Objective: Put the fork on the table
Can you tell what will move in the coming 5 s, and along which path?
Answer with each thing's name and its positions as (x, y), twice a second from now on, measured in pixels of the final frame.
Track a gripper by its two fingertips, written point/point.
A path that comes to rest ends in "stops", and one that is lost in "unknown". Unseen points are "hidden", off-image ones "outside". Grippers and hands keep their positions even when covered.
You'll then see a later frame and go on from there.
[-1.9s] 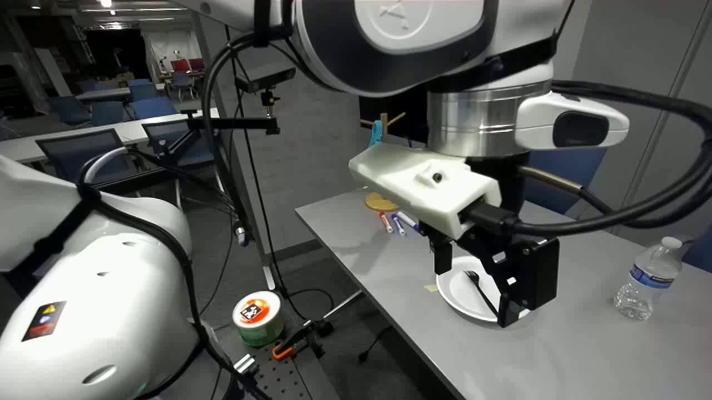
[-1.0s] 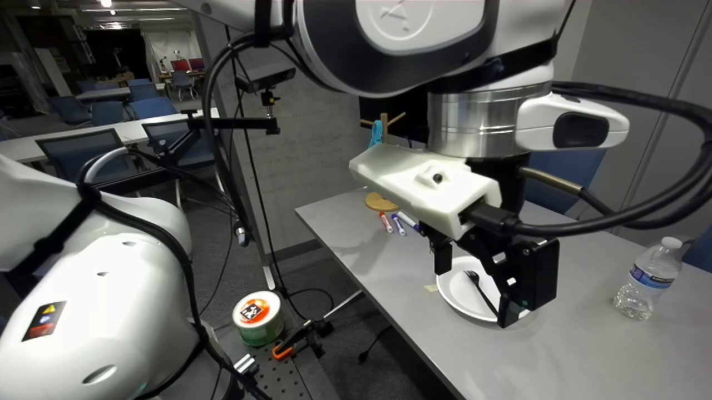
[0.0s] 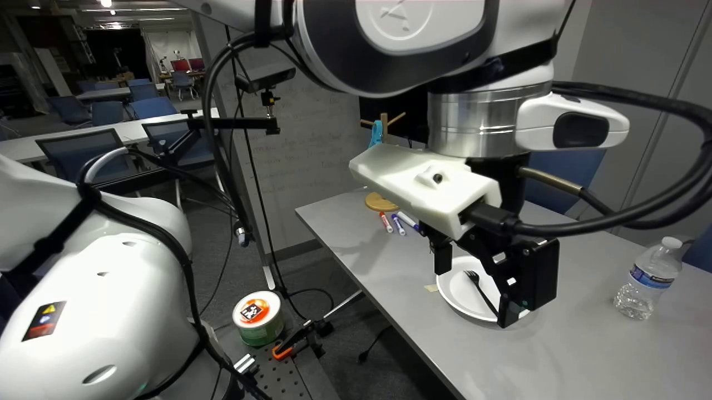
gripper: (507, 322)/(447, 275) (505, 320)/(446, 274) (500, 293)/(448, 251) (495, 273)/(448, 237) (495, 273)/(448, 237) (495, 272)/(447, 236) (474, 254)/(431, 223) (461, 237)/(418, 215) (461, 237)/(418, 216) (464, 232)/(419, 213) (462, 214)/(417, 205)

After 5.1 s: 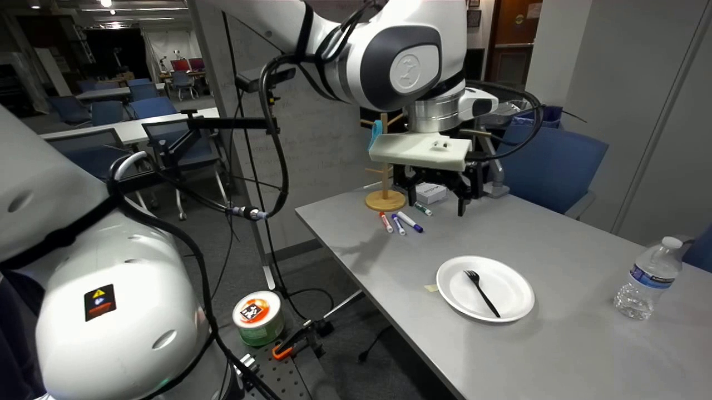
gripper: (461, 213)/(416, 204) (460, 218)/(418, 212) (463, 221)/(420, 215) (468, 227)/(426, 226) (470, 239)/(430, 237) (474, 251)/(435, 248) (476, 261)/(439, 259) (483, 274)/(446, 273) (497, 289)/(459, 288) (498, 299)/(460, 297) (493, 300)/(470, 300)

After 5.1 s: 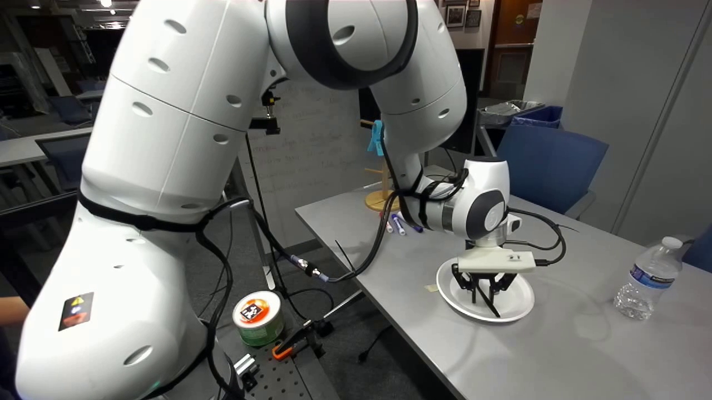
black plastic fork: (482, 292) (486, 293) (499, 282) (523, 290) (531, 309) (539, 327) (546, 342) (548, 346) (551, 351) stops
gripper: (490, 301)/(473, 300) (487, 300)/(482, 300) (500, 285)/(494, 285) (527, 294)/(522, 294) (553, 321)/(546, 320) (549, 337)/(543, 335) (551, 354)/(545, 351) (552, 361)/(545, 357) (566, 363)/(533, 345) (578, 354)/(532, 330) (583, 318)/(536, 298)

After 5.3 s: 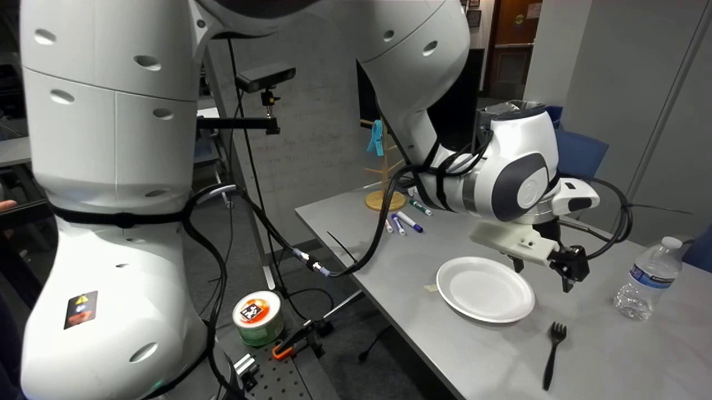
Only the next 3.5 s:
gripper: (566, 289)/(521, 271) (540, 256)/(497, 241) (508, 234)/(469, 219) (486, 216)/(450, 201) stops

